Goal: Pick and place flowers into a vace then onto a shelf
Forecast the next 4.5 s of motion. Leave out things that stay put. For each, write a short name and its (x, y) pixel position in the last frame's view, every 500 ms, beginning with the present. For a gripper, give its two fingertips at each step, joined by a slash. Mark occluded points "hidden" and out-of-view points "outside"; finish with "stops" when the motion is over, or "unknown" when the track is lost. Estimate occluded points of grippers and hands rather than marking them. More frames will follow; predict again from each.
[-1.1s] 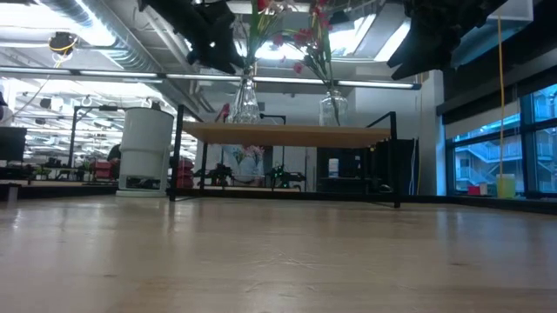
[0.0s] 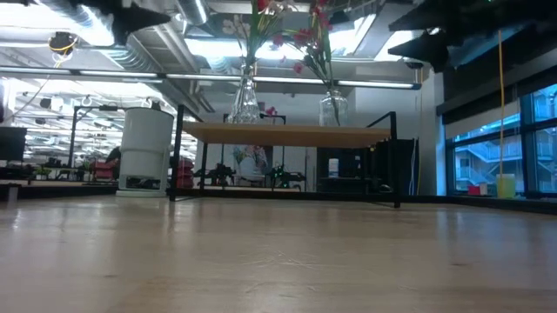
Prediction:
robot's left gripper: (172, 19)/outside (150, 44)/(149, 24) (156, 80)/(156, 63) (156, 103)/(159, 88) stops
robot's right gripper: (385, 29)/(385, 51) (410, 38)/(407, 60) (418, 43)/(412, 66) (417, 62)/(413, 83) (426, 58)/(422, 76) (425, 83)/(423, 99) stops

